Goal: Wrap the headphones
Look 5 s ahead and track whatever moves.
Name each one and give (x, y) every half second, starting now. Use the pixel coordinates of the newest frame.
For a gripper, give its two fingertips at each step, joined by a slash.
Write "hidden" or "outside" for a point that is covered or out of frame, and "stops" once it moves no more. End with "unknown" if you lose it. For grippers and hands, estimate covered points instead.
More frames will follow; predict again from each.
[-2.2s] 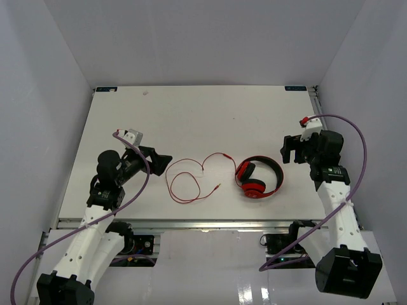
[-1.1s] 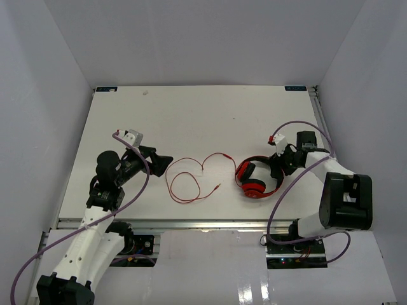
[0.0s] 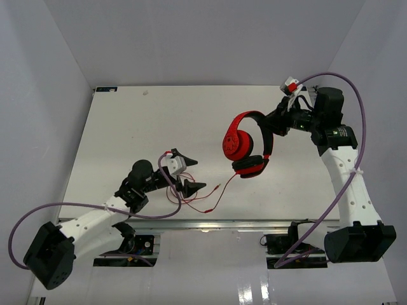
red and black headphones: (247, 144) (251, 120) (251, 119) (251, 120) (250, 121) (250, 120) (249, 121) (248, 122) (247, 119) (239, 113) (245, 130)
red headphone cable: (197, 193) (198, 187) (198, 185) (198, 185) (198, 186) (198, 186) (198, 185) (197, 184) (198, 183) (195, 176) (196, 177)
robot's left gripper: (198, 163)/(206, 183) (211, 159)/(218, 179) (191, 133)/(206, 151) (197, 157)/(204, 180) (202, 173)/(204, 193) (191, 147)/(201, 168) (193, 160)/(197, 184) (202, 172)/(203, 190) (202, 175)/(202, 175) (207, 173)/(207, 173) (194, 169)/(194, 169)
robot's right gripper: (258, 121)/(258, 120) (263, 92)/(264, 91) (261, 93)/(261, 92) (261, 94)/(261, 93) (260, 93)/(261, 92) (260, 93)/(261, 91) (260, 93)/(261, 92) (257, 94)/(257, 93) (257, 92)/(258, 91) (257, 101)/(258, 101) (277, 117)/(278, 117)

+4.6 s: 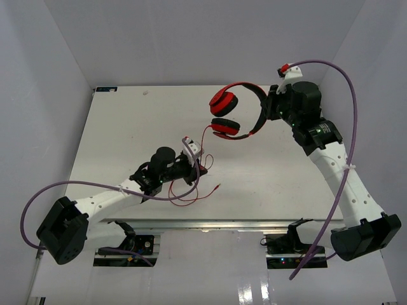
red and black headphones: (236, 111) (248, 137) (244, 119) (253, 110) (260, 105) (262, 104) (263, 104) (265, 105) (250, 139) (243, 153) (235, 170)
red headphone cable: (195, 173) (196, 178) (198, 172) (201, 178) (203, 179) (203, 177) (204, 178) (205, 180) (200, 182) (199, 176) (200, 166)
robot's left gripper: (207, 171)/(207, 171) (191, 162)/(191, 162) (185, 168)/(196, 186) (191, 145)/(204, 166) (195, 157)/(205, 179) (193, 153)/(203, 174) (214, 156)/(219, 174) (220, 167)/(220, 167) (207, 152)/(207, 152) (210, 146)/(210, 146) (219, 115)/(219, 115)
robot's right gripper: (263, 102)/(264, 102) (272, 120)/(273, 119) (265, 97)/(266, 96) (272, 77)/(273, 76) (278, 69)/(279, 67) (277, 69)/(277, 68) (276, 70)/(277, 69) (280, 73)/(281, 72) (262, 112)/(263, 111) (262, 126)/(263, 125) (246, 145)/(247, 143)

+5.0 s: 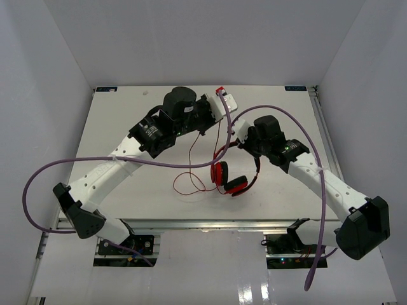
red and black headphones: (235, 170) (232, 176) (230, 182) (228, 166) (232, 140) (241, 122) (252, 109) (261, 95) (267, 88) (278, 90) (279, 111)
red headphone cable: (200, 166) (199, 165) (198, 163) (200, 163) (204, 157) (212, 145) (220, 135) (225, 129) (237, 128) (256, 138) (264, 152)
robot's left gripper: (219, 114)/(219, 114) (207, 102)/(207, 102) (198, 109)/(198, 109) (193, 131)/(193, 131) (212, 139)/(214, 141) (220, 161)/(222, 165) (224, 172)/(226, 176) (227, 174)/(227, 174) (239, 184)/(239, 184) (258, 217)/(258, 217) (269, 221)/(269, 221)
robot's right gripper: (245, 146)/(246, 144) (242, 148)/(242, 147) (236, 155)/(236, 154) (231, 140)/(232, 139) (234, 121)/(235, 120) (248, 106)/(249, 105) (261, 94)/(262, 93) (272, 85)/(273, 84) (287, 79)/(288, 79) (307, 98)/(309, 98) (316, 109)/(317, 109)

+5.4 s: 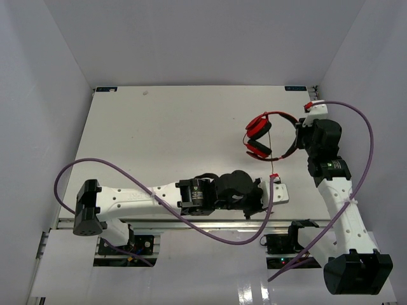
red and black headphones: (268, 136) (263, 168) (257, 176) (255, 165) (257, 150) (259, 135) (259, 120) (261, 111) (264, 106) (266, 110) (261, 131)
red headphone cable: (265, 159) (246, 178) (239, 175) (240, 167) (245, 153) (250, 145) (252, 140) (252, 137) (256, 142) (260, 149) (258, 162)
robot's left gripper: (272, 203)/(272, 203) (237, 154)/(237, 154) (216, 147)/(216, 147) (222, 159)/(222, 159) (234, 158)/(234, 160) (241, 170)/(241, 170) (251, 171)/(251, 171) (254, 177)/(254, 178) (252, 180)/(252, 180) (263, 188)/(263, 188) (265, 198)/(265, 198)
robot's right gripper: (297, 130)/(299, 130) (280, 147)/(281, 147) (267, 154)/(267, 153) (262, 139)/(263, 138) (267, 122)/(267, 121) (271, 112)/(272, 111) (274, 107)/(274, 106) (280, 99)/(281, 99) (285, 97)/(286, 96) (291, 109)/(292, 110) (293, 128)/(294, 128)

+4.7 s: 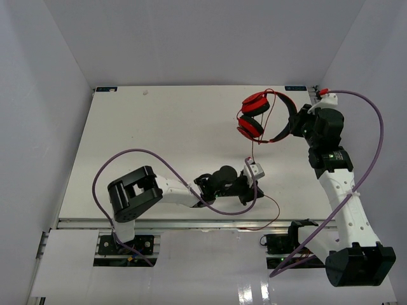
red and black headphones: (265, 117) (260, 138) (256, 151) (252, 153) (249, 157) (242, 167) (240, 169) (238, 163) (238, 145) (237, 139) (236, 134)
red headphone cable: (259, 154) (258, 166) (251, 169) (247, 165) (244, 163) (238, 173) (242, 193) (241, 187) (234, 167) (229, 156) (228, 152)
robot's left gripper: (264, 195)/(264, 195) (263, 189)/(263, 189) (241, 164)/(241, 164) (234, 149)/(234, 149) (228, 140)/(228, 141) (215, 138)/(217, 142) (201, 130)/(210, 139) (200, 185)/(210, 195) (209, 190)/(221, 200) (216, 178)/(231, 188) (216, 166)/(229, 178)
robot's right gripper: (291, 117)/(292, 118) (289, 132)/(291, 132) (280, 137)/(281, 136) (276, 138)/(277, 138) (267, 143)/(268, 142) (263, 151)/(264, 150) (260, 152)/(261, 152) (259, 148)/(260, 147) (259, 133)/(260, 133) (257, 125)/(258, 124) (255, 120)/(256, 119)

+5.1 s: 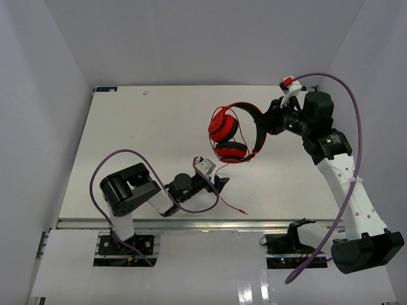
red and black headphones: (236, 133) (236, 130) (237, 129) (237, 114) (252, 112) (260, 140) (248, 169) (238, 173) (234, 168) (230, 151) (230, 150)
red headphone cable: (228, 152) (226, 149) (227, 151) (231, 142) (244, 151) (248, 166) (236, 179) (225, 176) (226, 168) (223, 154) (223, 152)
robot's left gripper: (217, 166)/(229, 178) (220, 164)/(229, 174) (226, 172)/(226, 172) (232, 185)/(232, 185) (249, 199)/(249, 199) (245, 206)/(245, 206) (238, 160)/(238, 160) (213, 153)/(213, 153) (217, 150)/(219, 154) (228, 164)/(229, 165) (228, 176)/(229, 177)
robot's right gripper: (255, 119)/(256, 118) (254, 115)/(255, 114) (254, 114)/(255, 113) (256, 103)/(257, 103) (276, 107)/(277, 107) (291, 133)/(292, 133) (268, 147)/(269, 146) (253, 151)/(254, 150) (241, 148)/(241, 148) (242, 138)/(242, 137) (244, 139)/(245, 139)

